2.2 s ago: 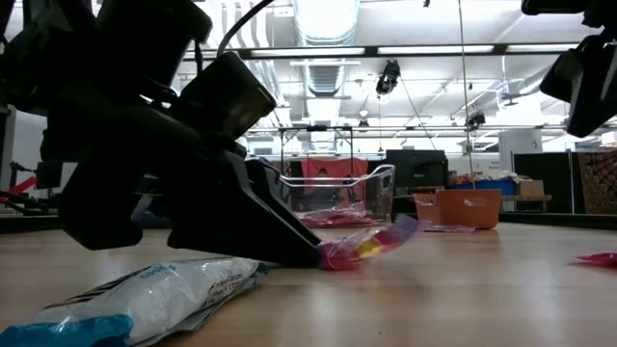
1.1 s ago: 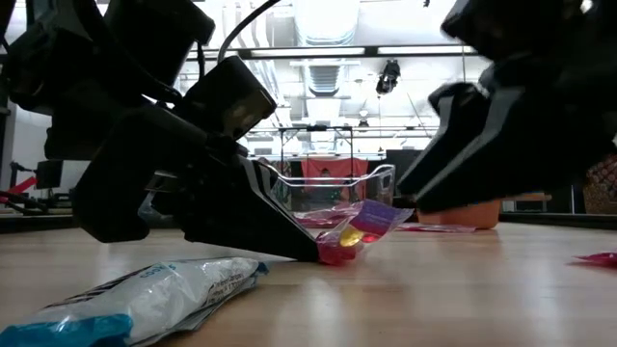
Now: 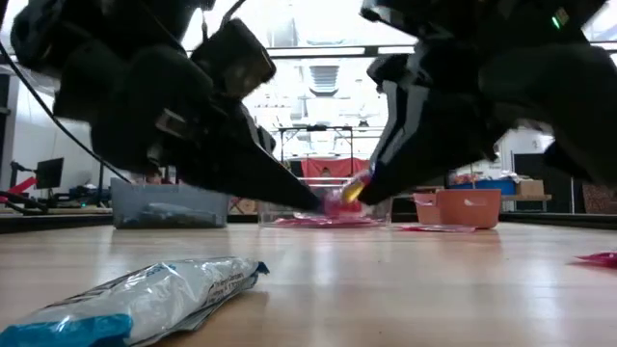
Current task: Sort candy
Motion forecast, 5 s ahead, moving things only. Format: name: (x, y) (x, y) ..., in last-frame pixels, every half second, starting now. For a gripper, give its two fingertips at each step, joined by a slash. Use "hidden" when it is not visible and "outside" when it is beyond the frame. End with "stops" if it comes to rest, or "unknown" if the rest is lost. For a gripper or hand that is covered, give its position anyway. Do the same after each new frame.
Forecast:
pink and purple candy packet: (351, 194) (391, 139) (425, 106) (437, 159) (444, 175) (446, 183) (447, 188) (446, 196) (445, 201) stops
robot's left gripper: (315, 206)/(314, 206) (262, 133)/(261, 132) (260, 76)/(259, 74) (274, 88)/(273, 86) (281, 90)/(281, 89) (281, 90)/(281, 89) (281, 90)/(281, 89) (270, 85)/(269, 84) (265, 85)/(264, 83) (265, 85)/(264, 84) outside
robot's right gripper: (365, 197)/(365, 196) (401, 110)/(401, 110) (431, 95)/(431, 95) (434, 148)/(435, 148) (443, 162)/(443, 161) (439, 164)/(447, 162) (442, 147)/(453, 149) (452, 106)/(457, 124) (559, 111)/(565, 138) outside outside

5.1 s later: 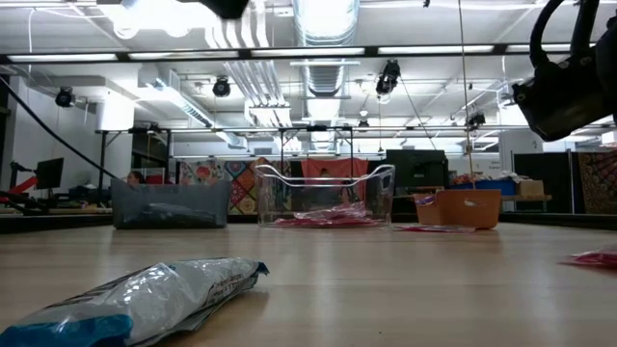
flat pink candy pouch: (603, 258) (532, 198) (460, 138) (365, 115) (335, 135) (344, 169) (342, 199) (341, 211) stops
robot's left gripper: outside outside outside (213, 42)/(211, 39) (213, 42)/(211, 40) (213, 43)/(211, 41) (210, 47)/(208, 45) (115, 79)/(112, 76) (97, 49)/(96, 44) (162, 64)/(162, 64) (155, 168)/(158, 163)
robot's right gripper: outside outside (532, 147)/(532, 147) (351, 110)/(351, 110) (341, 123)/(341, 123) (348, 156)/(349, 155) (343, 148)/(350, 145) (355, 124)/(357, 128) (441, 96)/(434, 106) (555, 65)/(527, 84) outside/(586, 76)

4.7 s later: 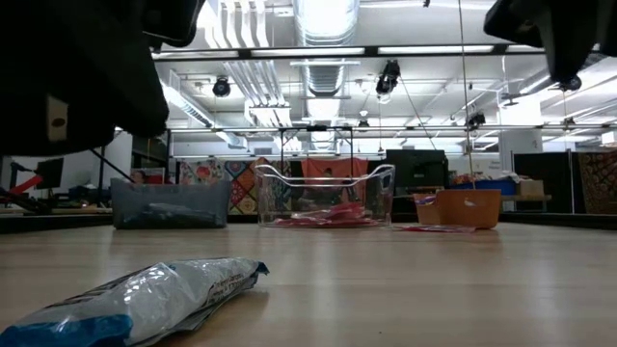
white and blue candy bar: (140, 304) (140, 304) (140, 298) (140, 292) (159, 179) (178, 66) (178, 103) (172, 166) (170, 203) (172, 209) (172, 209)
robot's left gripper: (155, 123)/(155, 123) (165, 194)/(178, 176) (183, 253)/(224, 240) (197, 273)/(213, 271) (204, 234)/(204, 234) (191, 62)/(191, 62) (190, 95)/(190, 95) (176, 175)/(176, 175) (175, 188)/(176, 188) (187, 173)/(192, 172) (235, 28)/(235, 18)
robot's right gripper: (606, 56)/(564, 79) outside/(594, 75) outside/(597, 74) outside/(597, 74) outside/(593, 75) (588, 60)/(552, 78) (507, 71)/(491, 83) (458, 90)/(452, 97) (416, 119)/(419, 122) (437, 150)/(441, 149) (457, 199)/(470, 200)

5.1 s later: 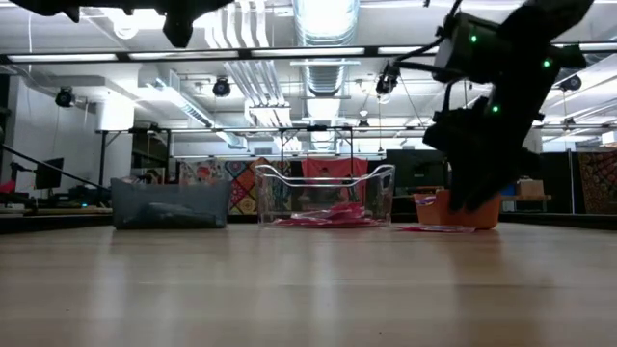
flat pink candy pouch: (436, 228) (430, 228) (428, 228) (393, 172) (359, 130) (351, 144) (351, 205) (351, 213) stops
robot's left gripper: (234, 1)/outside outside outside (261, 6)/outside (259, 25)/(259, 13) (223, 22)/(218, 10) (169, 39)/(161, 29) (144, 59)/(135, 53) (129, 69)/(117, 65) (136, 100)/(125, 95) (137, 114)/(126, 109)
robot's right gripper: (455, 207)/(468, 208) (451, 228)/(465, 228) (463, 253)/(464, 253) (422, 176)/(422, 176) (377, 128)/(377, 128) (356, 142)/(357, 142) (357, 146)/(364, 149) (375, 112)/(375, 116) (431, 109)/(429, 111) (456, 112)/(454, 115) (460, 125)/(458, 131)

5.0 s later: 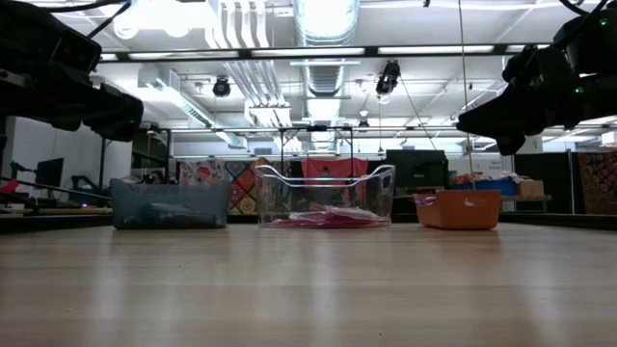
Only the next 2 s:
robot's right gripper: (460, 125)/(458, 131) (481, 87)/(477, 93) (495, 96)/(488, 98) (493, 100)/(488, 103) (494, 100)/(487, 104)

